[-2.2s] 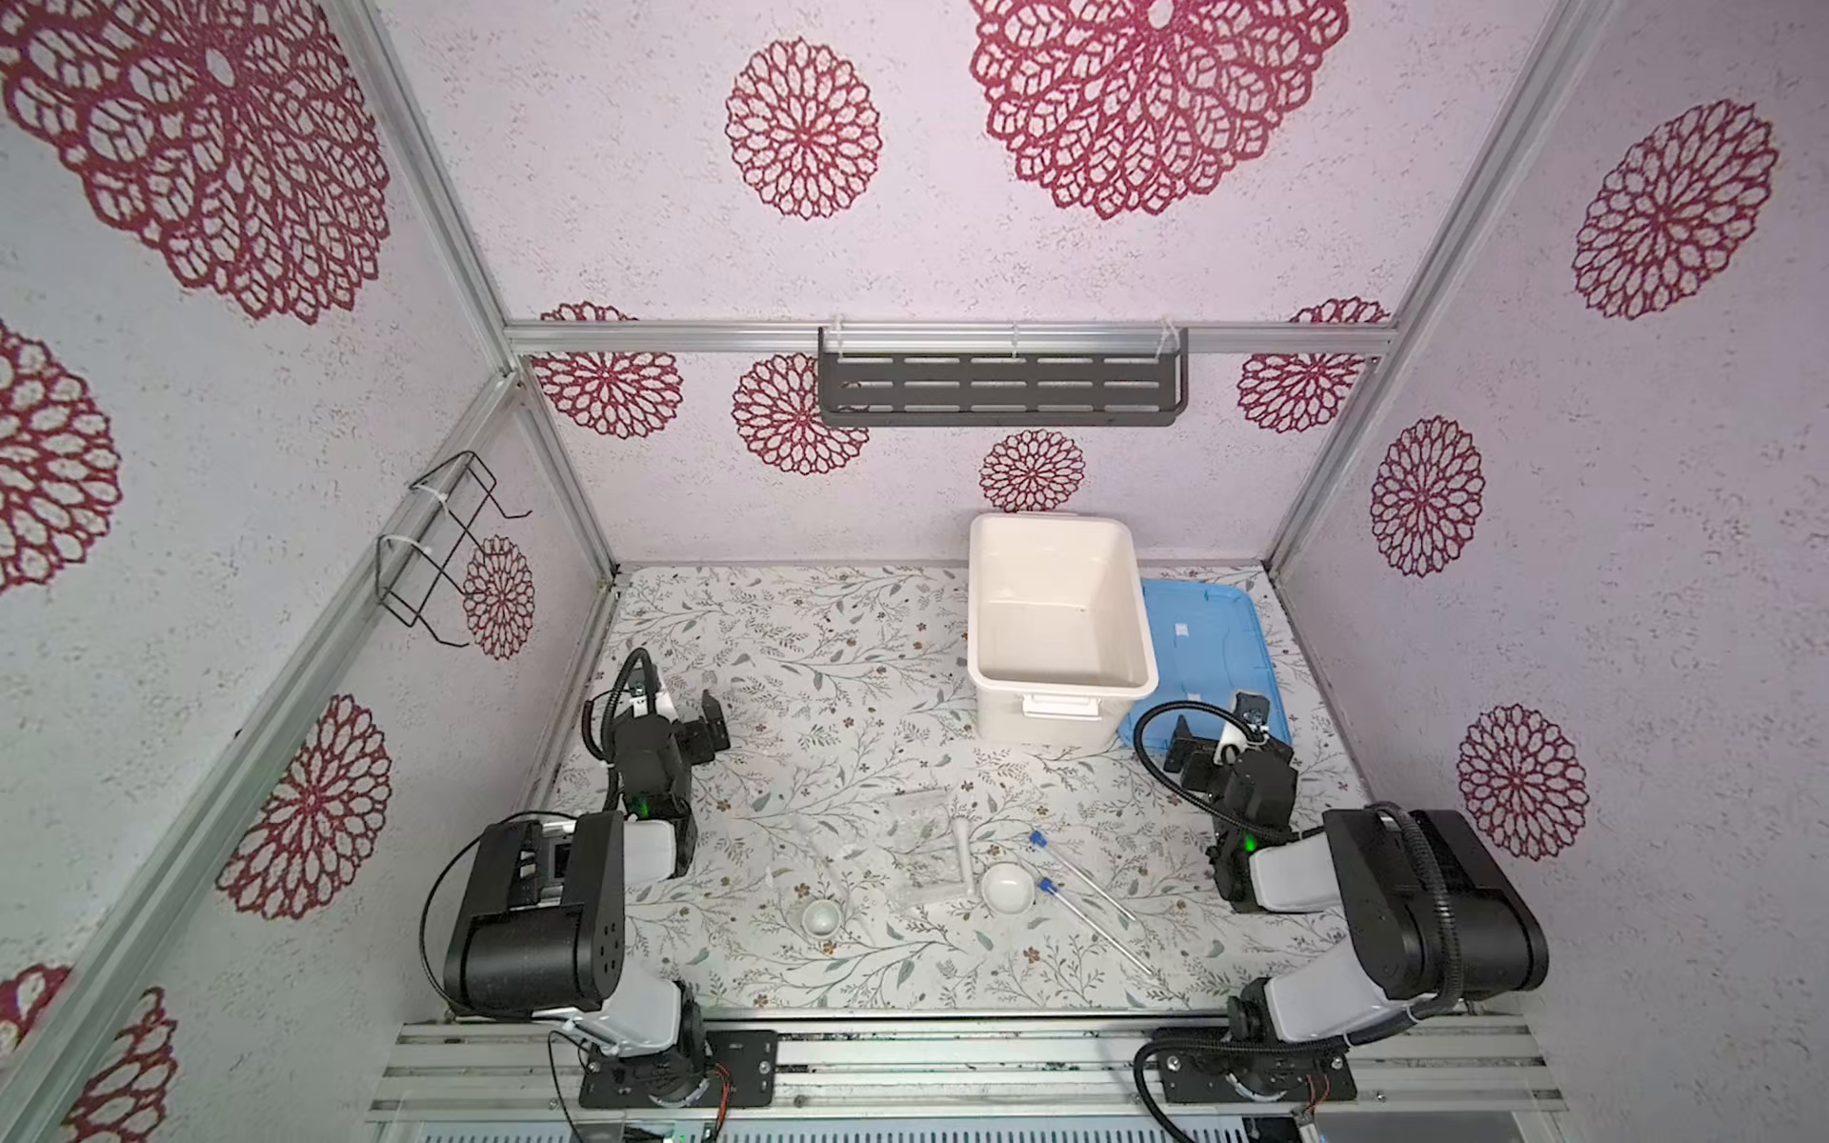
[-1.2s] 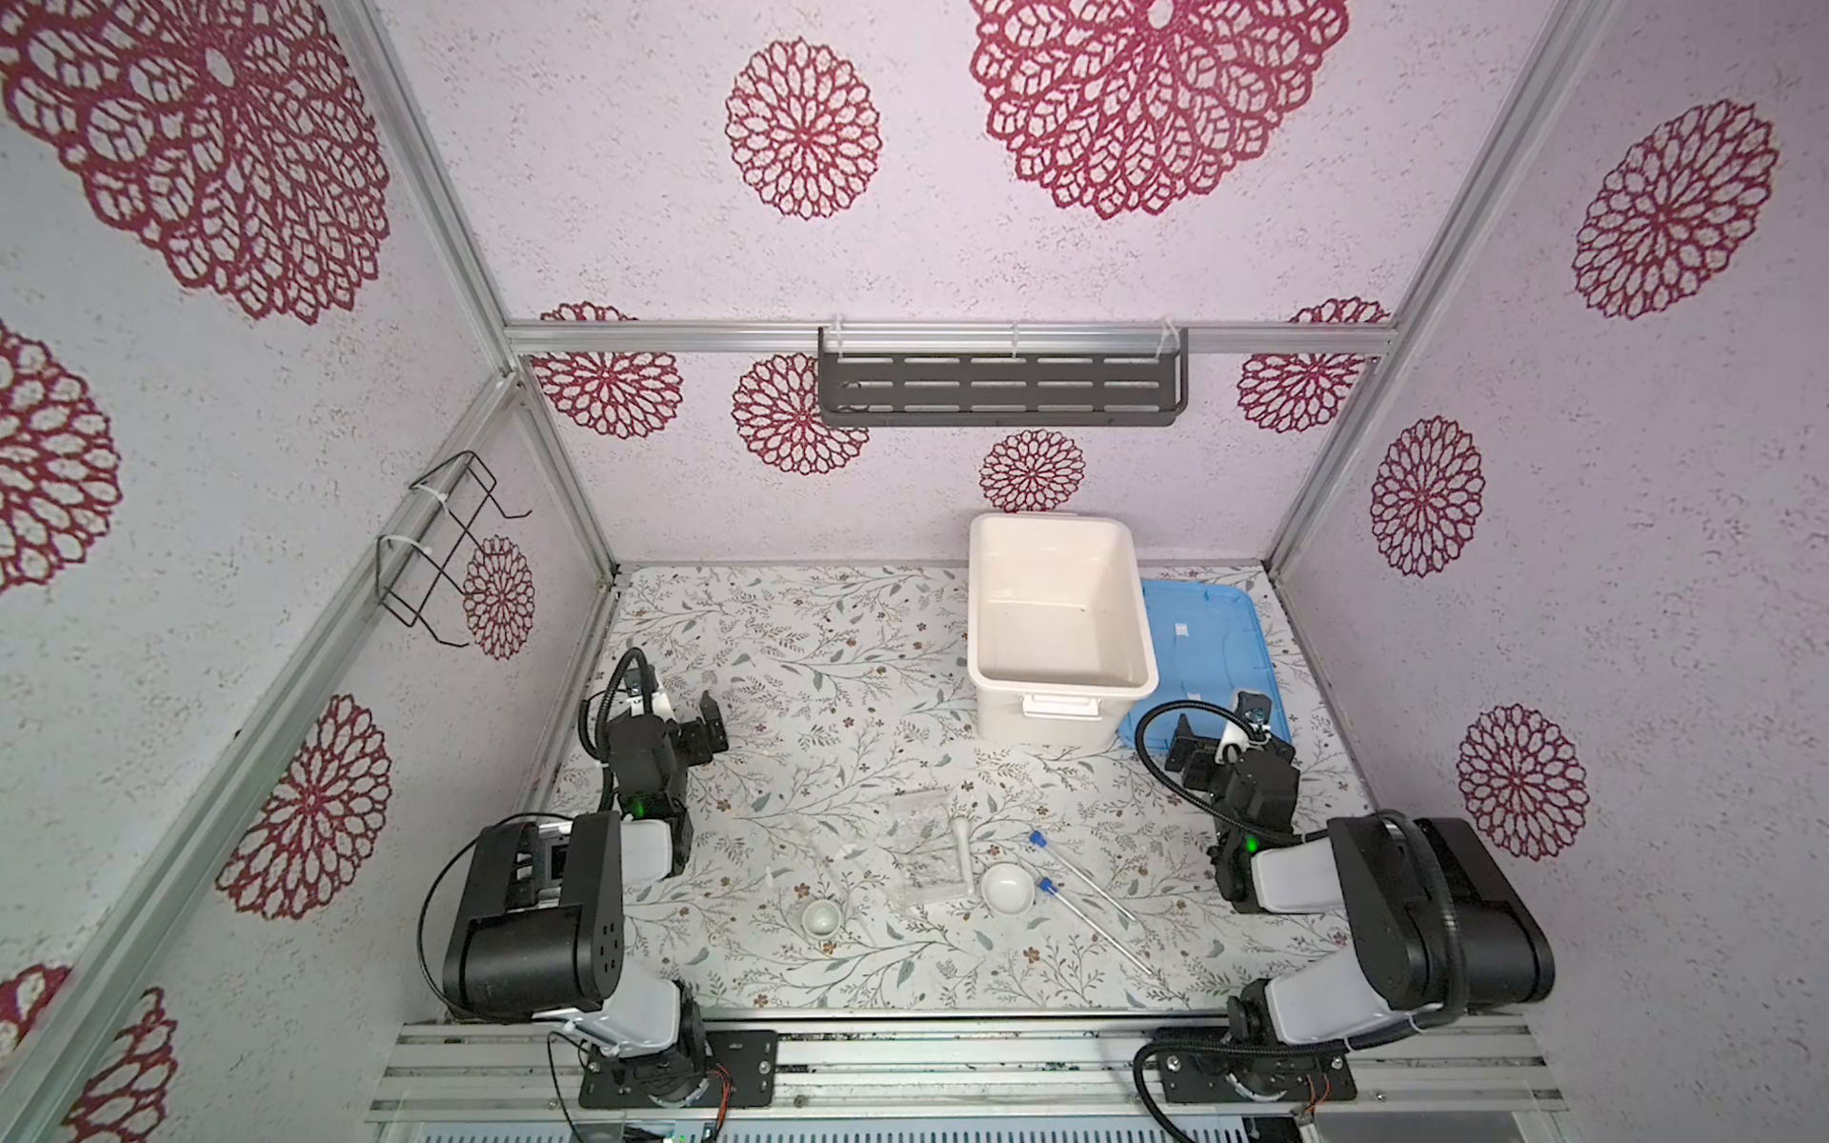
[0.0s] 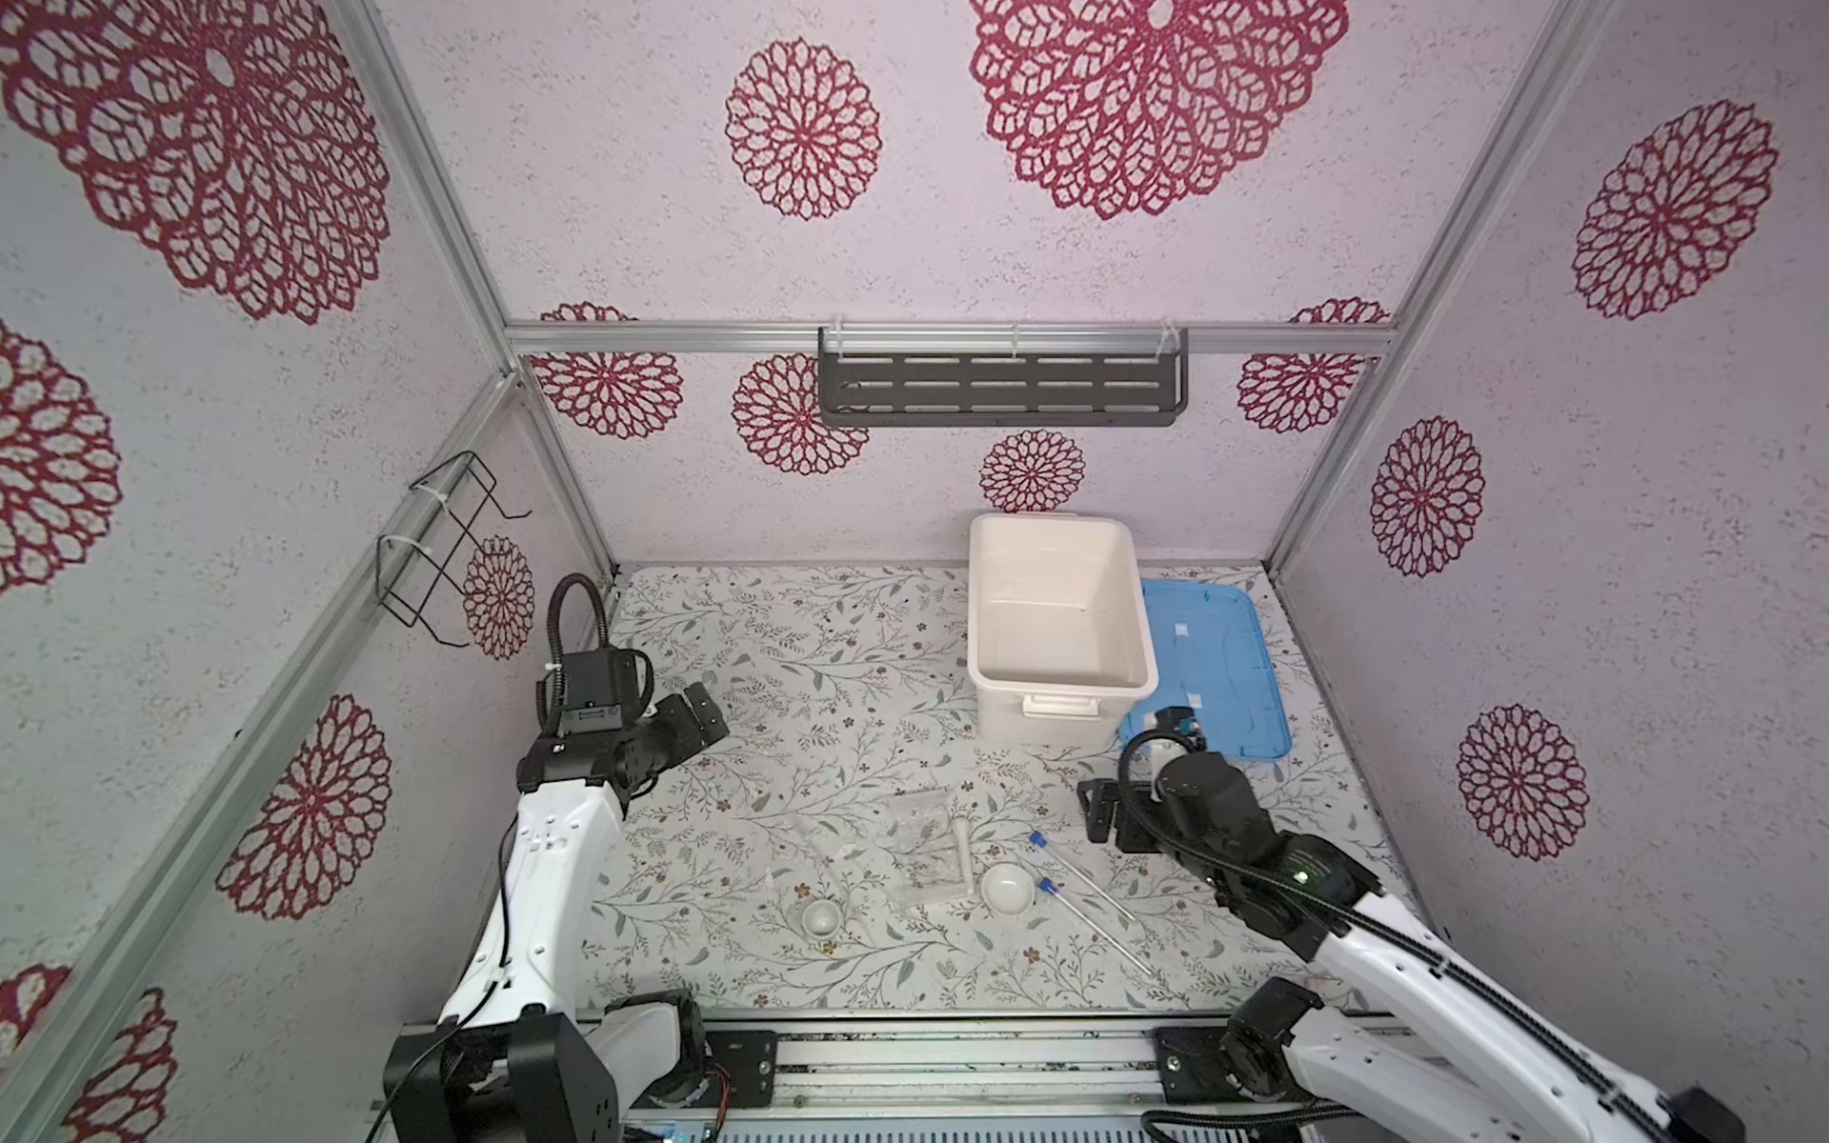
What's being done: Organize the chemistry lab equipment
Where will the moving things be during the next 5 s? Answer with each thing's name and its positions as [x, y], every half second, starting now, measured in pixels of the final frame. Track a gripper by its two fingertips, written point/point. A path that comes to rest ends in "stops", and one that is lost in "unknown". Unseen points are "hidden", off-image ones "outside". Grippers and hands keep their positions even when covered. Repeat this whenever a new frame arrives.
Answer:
clear test tube rack: [929, 852] [929, 852] [929, 852] [926, 850] [922, 847] [893, 836] [865, 830] stops
robot's right gripper: [1076, 792]/[1149, 793] [906, 781]/[977, 763] [879, 809]/[946, 790] [884, 804]/[951, 787] [883, 803]/[935, 790] [861, 791]/[912, 779] [820, 792]/[877, 772] [881, 784]/[942, 749] [1033, 859]/[1084, 836] [1036, 846]/[1067, 829] [1033, 841]/[1055, 828]

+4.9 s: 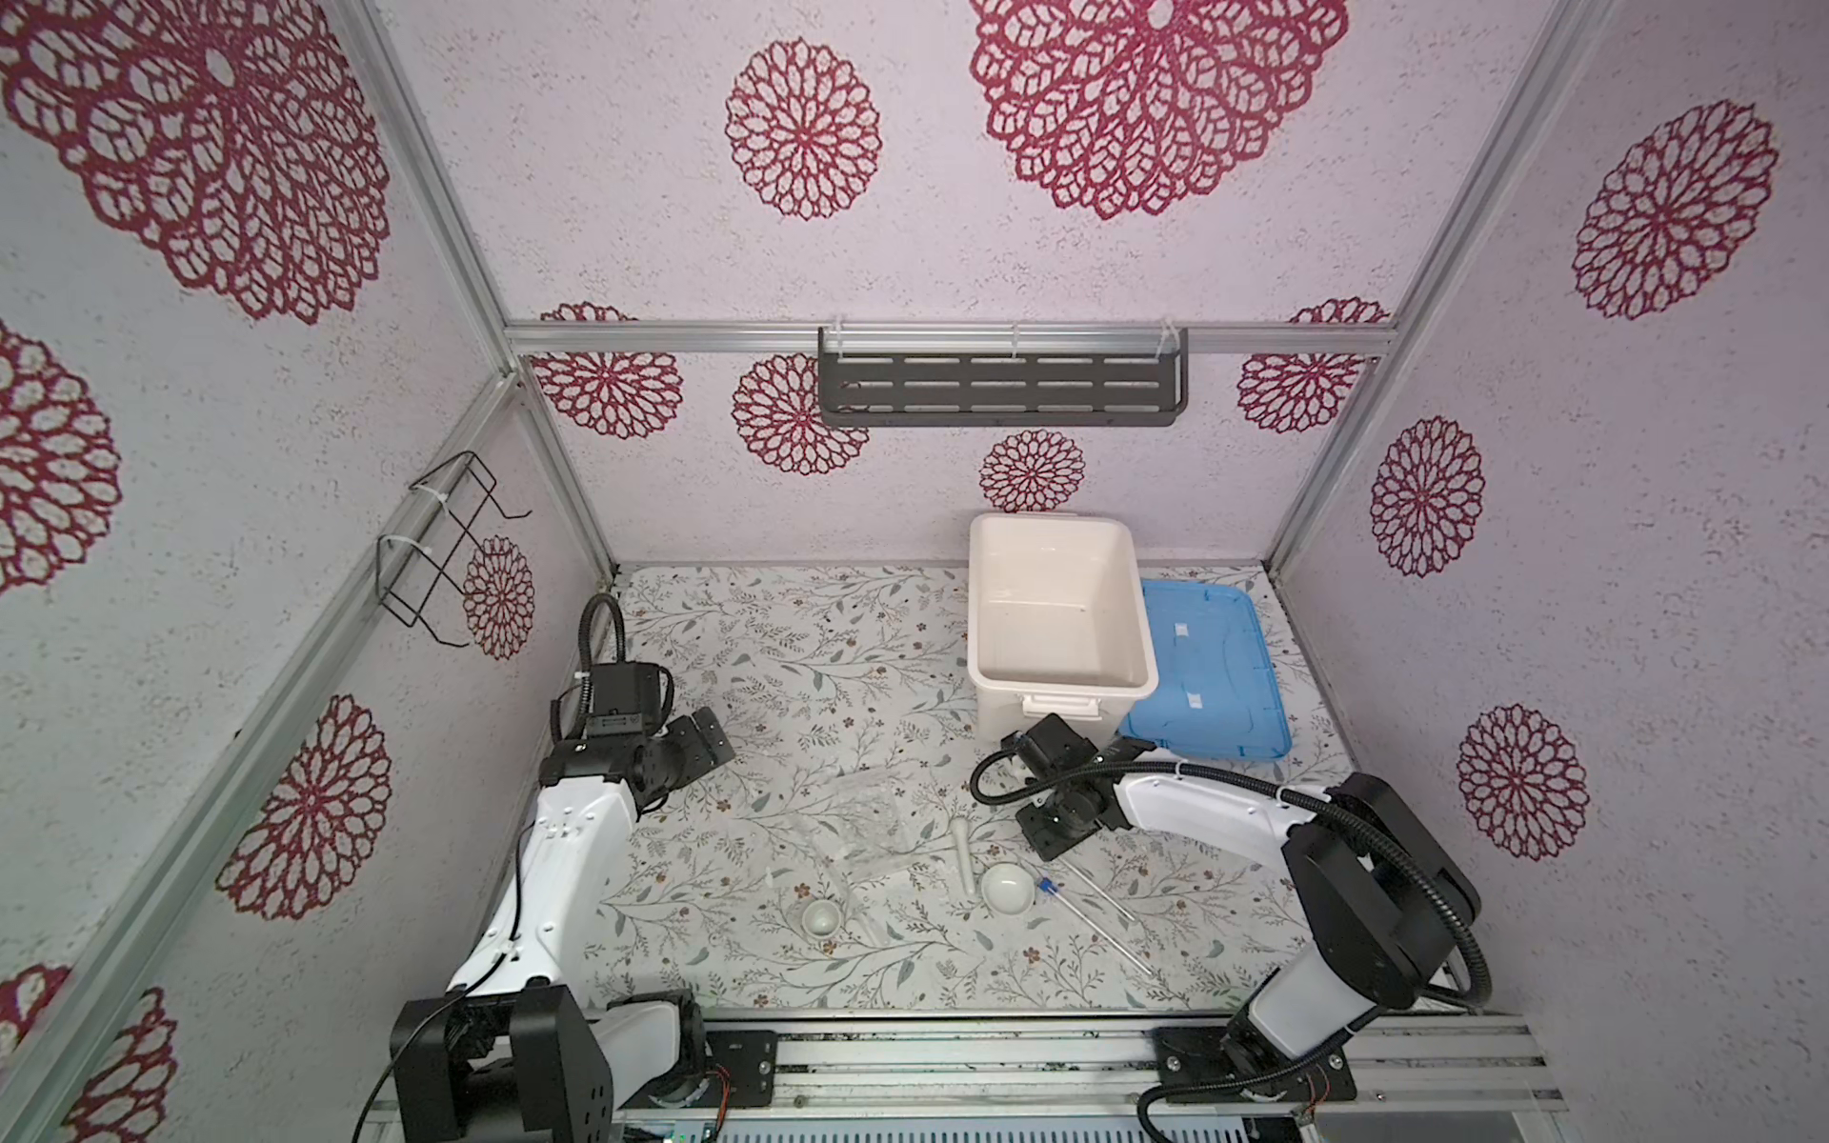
blue-capped test tube: [1086, 883] [1086, 883] [1084, 879] [1036, 838] [934, 789] [899, 783] [882, 785] [869, 790] [858, 796] stops
robot's right gripper: [1033, 840]/[1056, 826] [1034, 841]/[1049, 831] [1031, 835]/[1041, 828] [991, 782]/[1003, 774] [890, 715]/[901, 707] [856, 711]/[865, 704] [830, 702]/[839, 696] [840, 736]/[848, 730] [833, 751]/[842, 744] stops

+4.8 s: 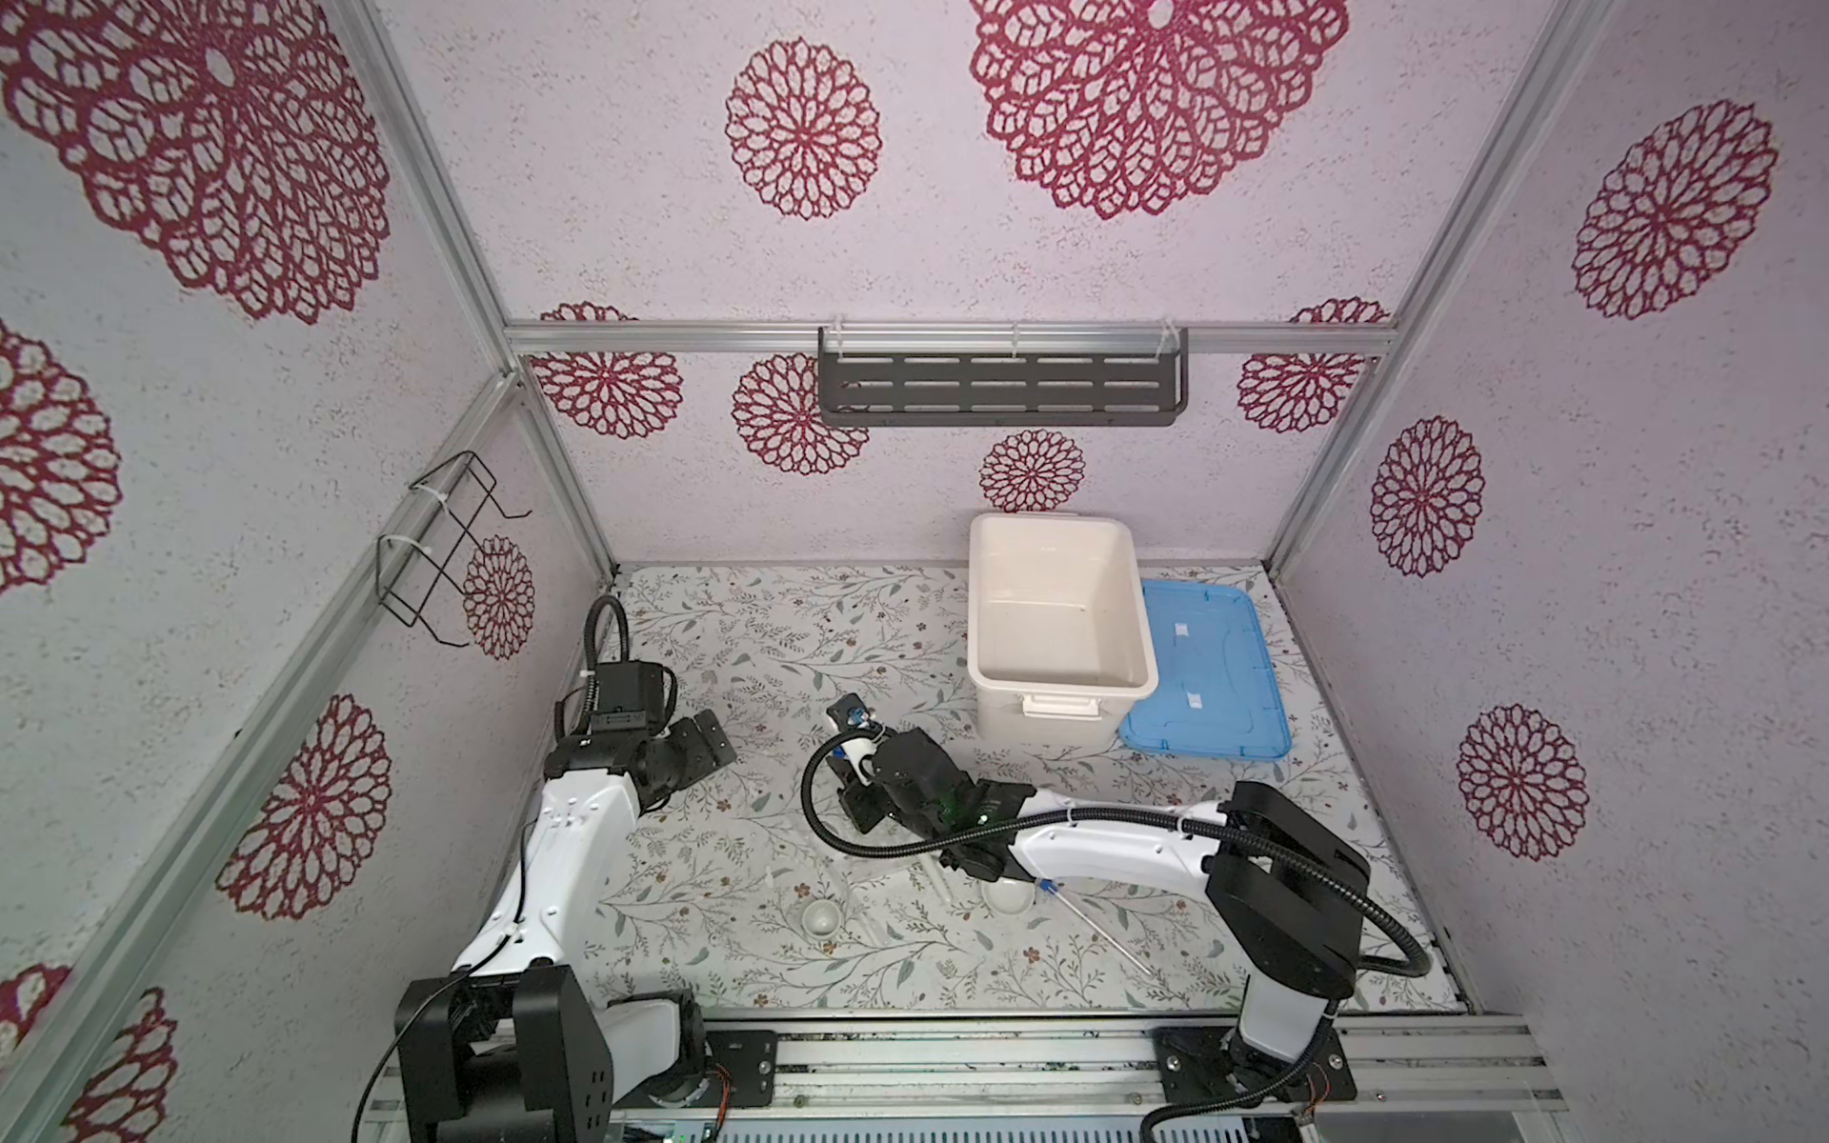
robot's right gripper: [828, 761]/[842, 750] [821, 757]/[833, 746] [817, 760]/[829, 749] [814, 764]/[835, 746] [819, 763]/[839, 747] [823, 759]/[837, 748] [818, 753]/[831, 743] [813, 750]/[835, 732] [821, 730]/[852, 709] [815, 760]/[837, 742] [819, 745]/[834, 734]

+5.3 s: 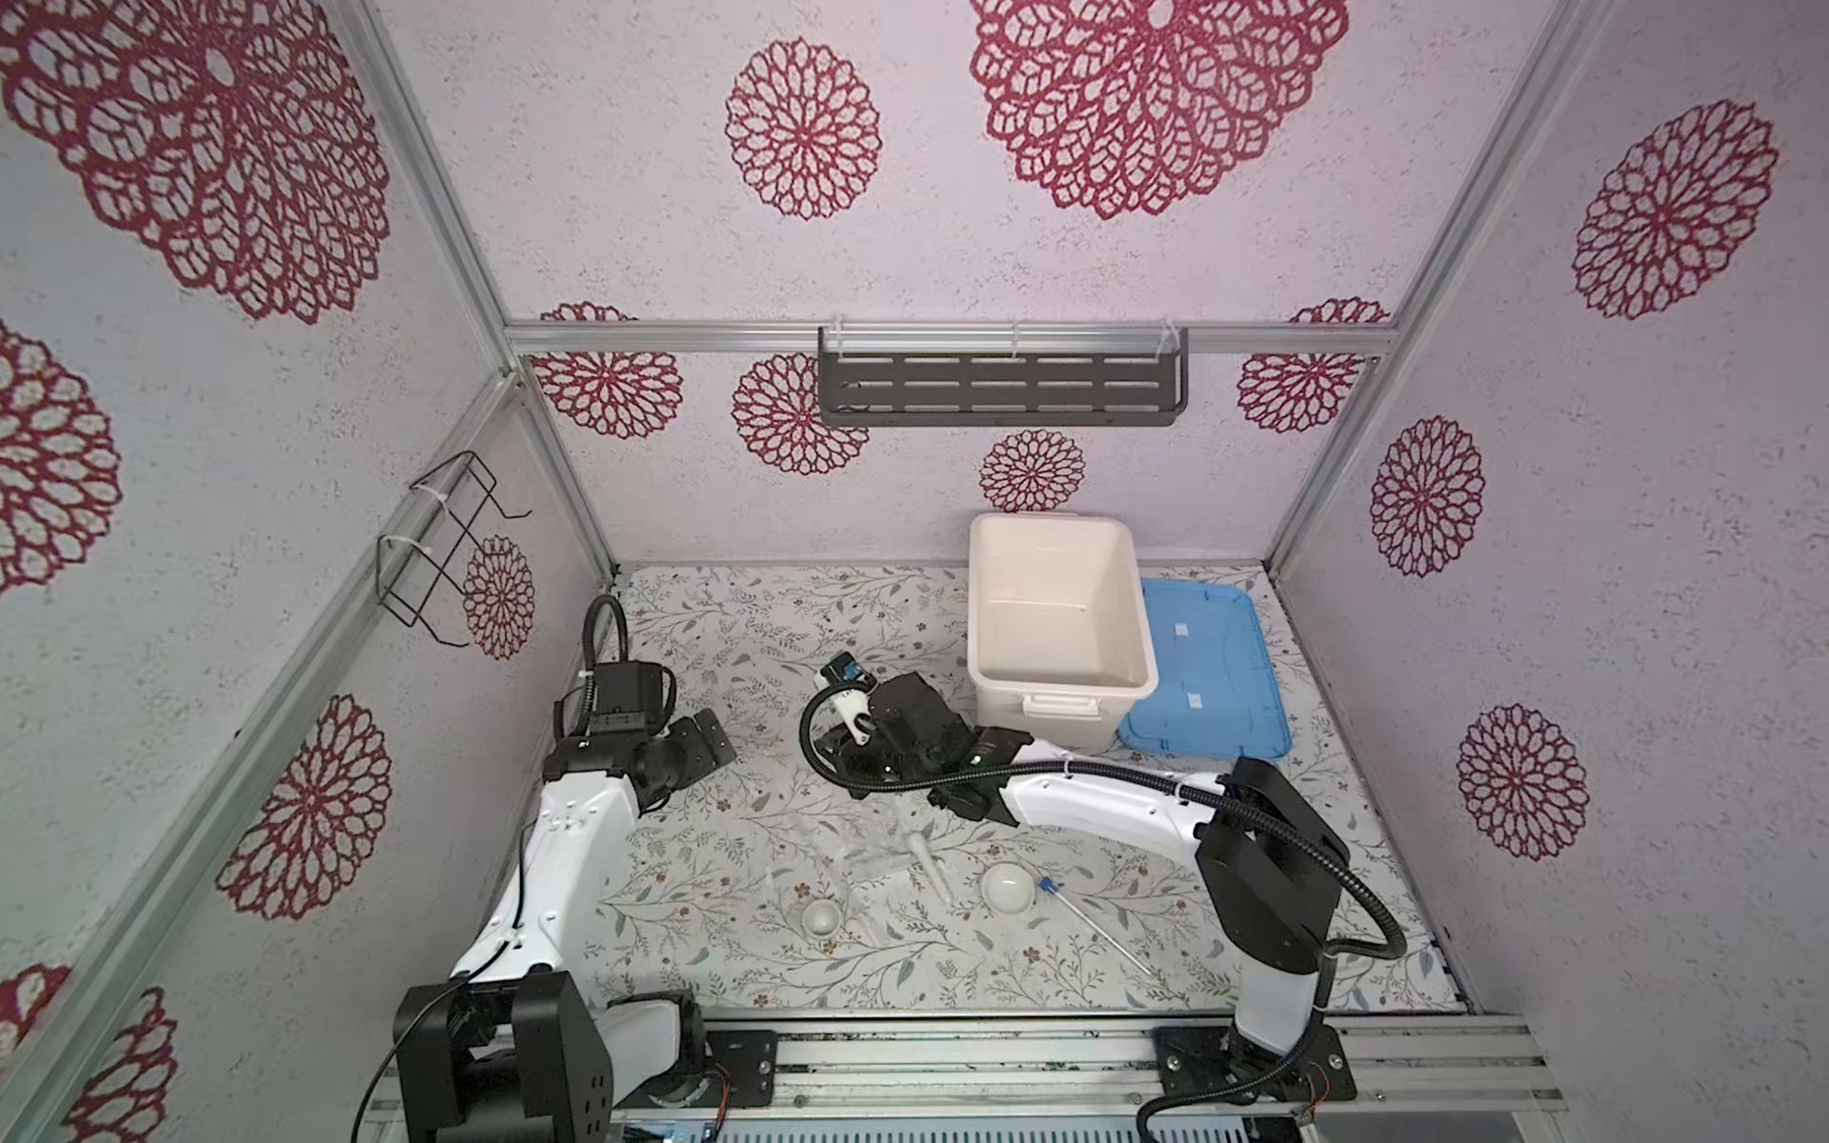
robot's right gripper: [818, 744]/[834, 732] [826, 757]/[850, 738] [881, 719]/[913, 698] [1003, 844]/[1030, 820] [1045, 879]/[1070, 866] [1042, 895]/[1067, 883] [1047, 885]/[1064, 878] stops

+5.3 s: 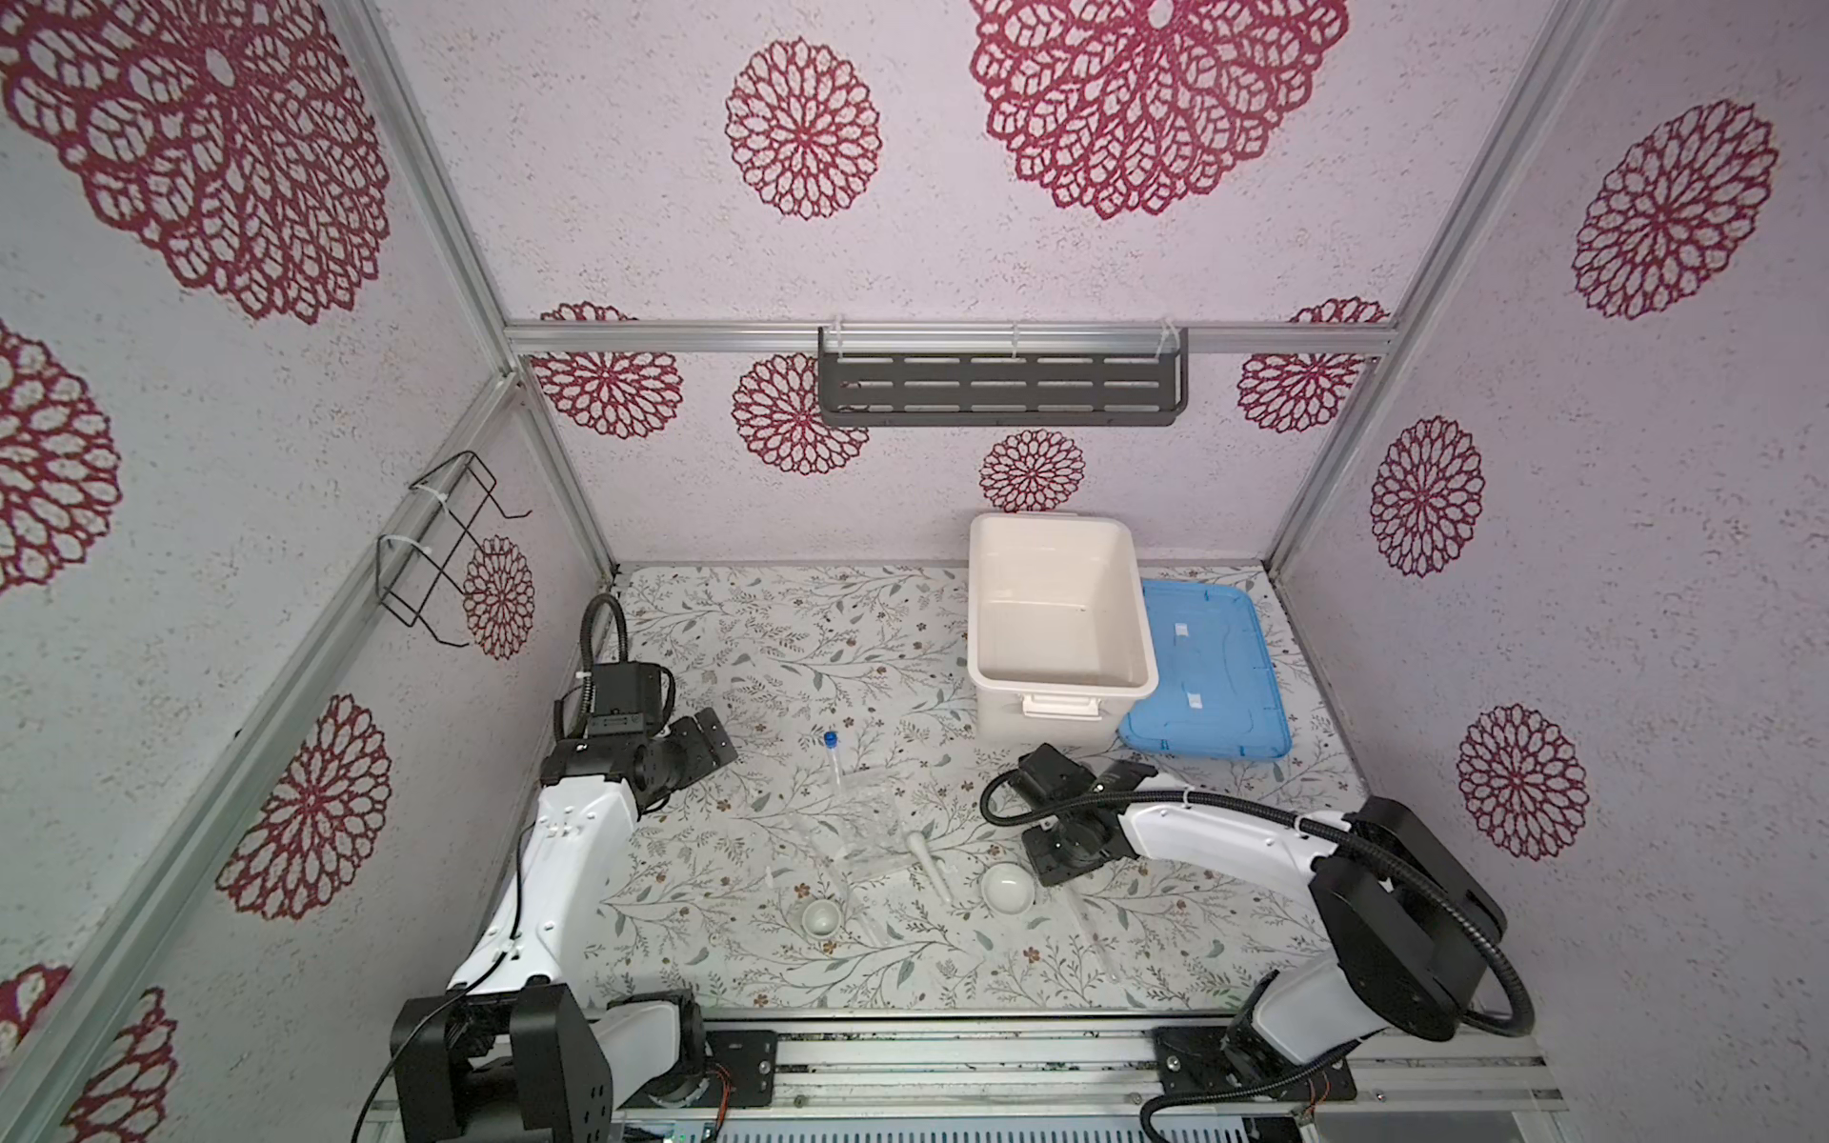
blue-capped test tube: [1086, 920] [1041, 873] [981, 818] [915, 764] [880, 771] [869, 763] [869, 760] [867, 765] stops
robot's right gripper: [1049, 863]/[1060, 858] [1017, 800]/[1027, 795] [958, 725]/[969, 719] [888, 705]/[898, 699] [863, 719]/[872, 713] [853, 708]/[863, 702] [856, 709]/[866, 703] [854, 714]/[863, 708] [858, 724]/[867, 718] [859, 727]/[873, 718] [865, 697]/[889, 683]

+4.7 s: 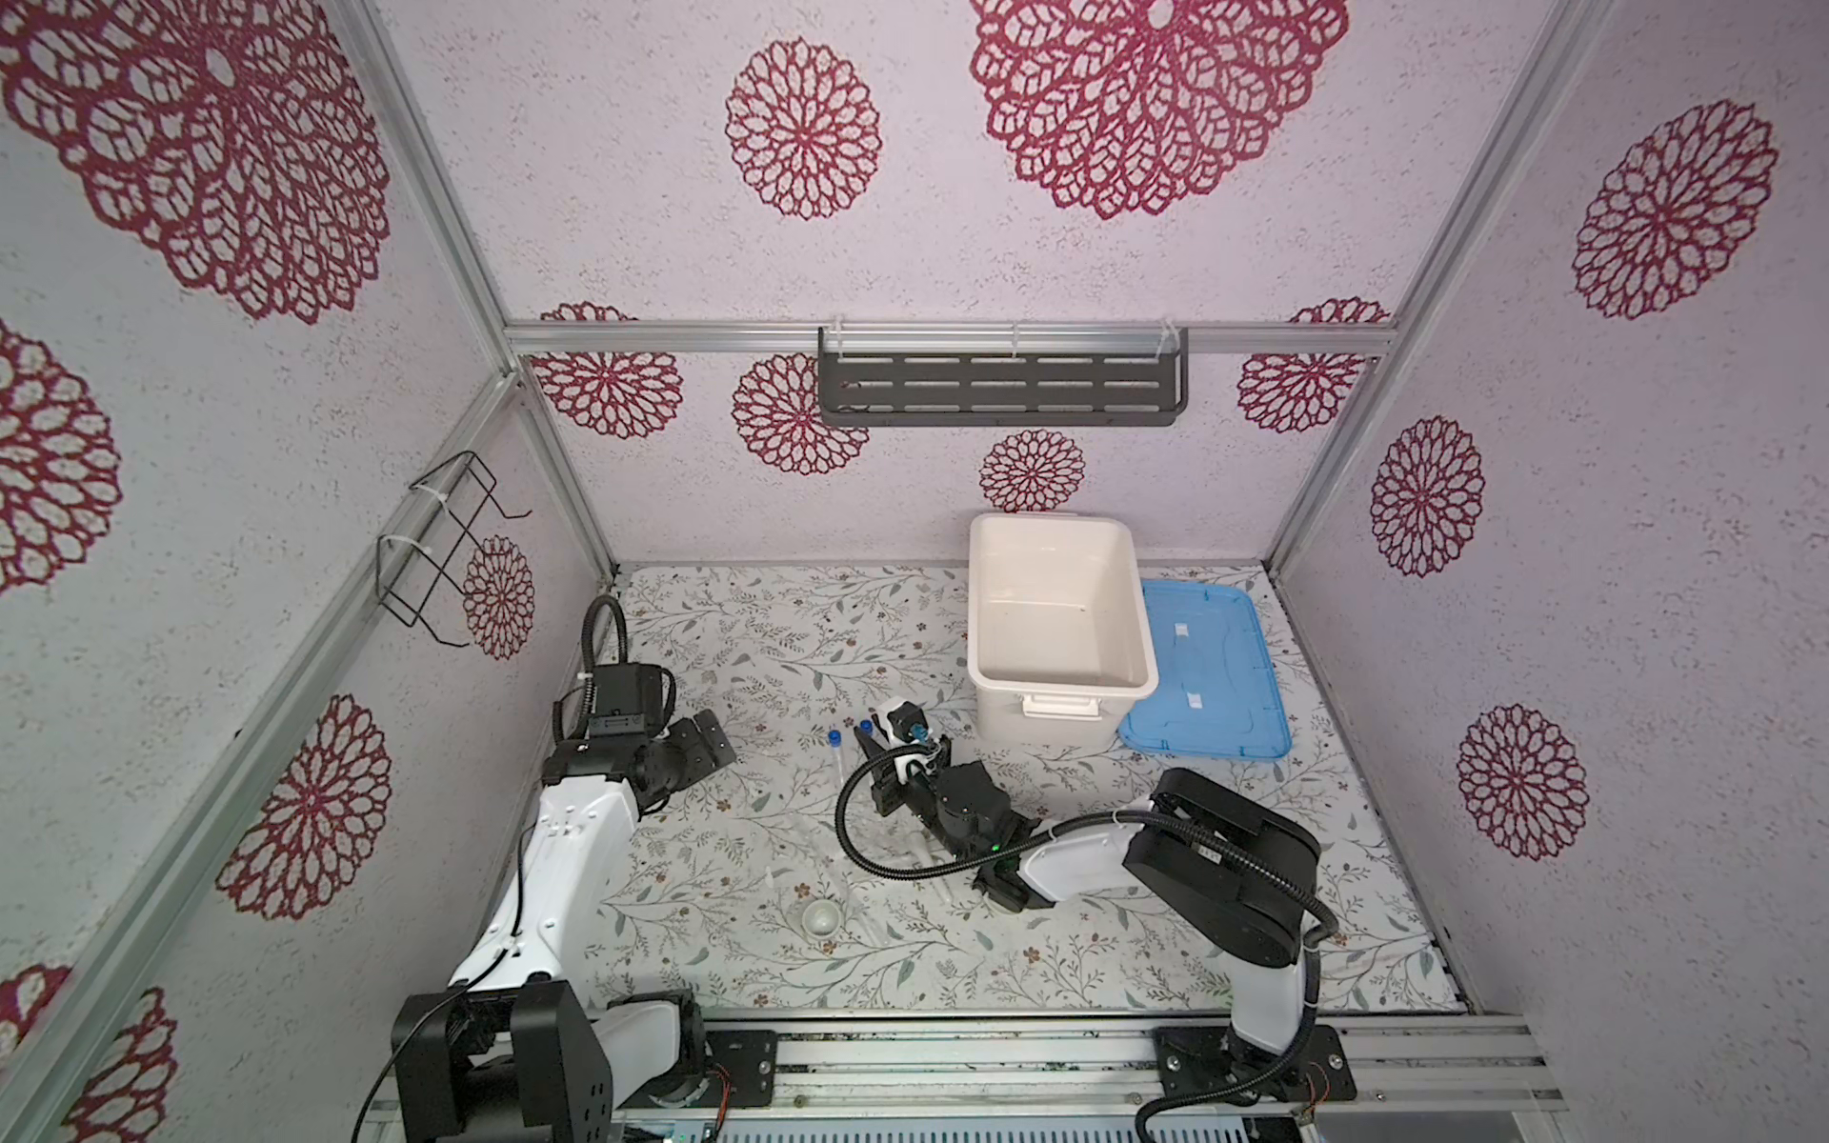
robot's left gripper: [653, 785]/[720, 745] [653, 785]/[720, 745] [653, 784]/[720, 745] [652, 784]/[720, 744] [652, 784]/[720, 744] [652, 783]/[720, 744] [652, 783]/[720, 744] [663, 781]/[729, 739] [666, 799]/[733, 756] [649, 817]/[716, 768] [650, 821]/[716, 771]
robot's right gripper: [858, 728]/[875, 717] [864, 669]/[891, 656] [854, 678]/[883, 670] [853, 714]/[873, 708] [854, 710]/[877, 703] [861, 715]/[879, 709] [863, 706]/[889, 697] [928, 751]/[960, 734] [1009, 850]/[1053, 840] [1023, 893]/[1058, 891] [1015, 882]/[1041, 889]

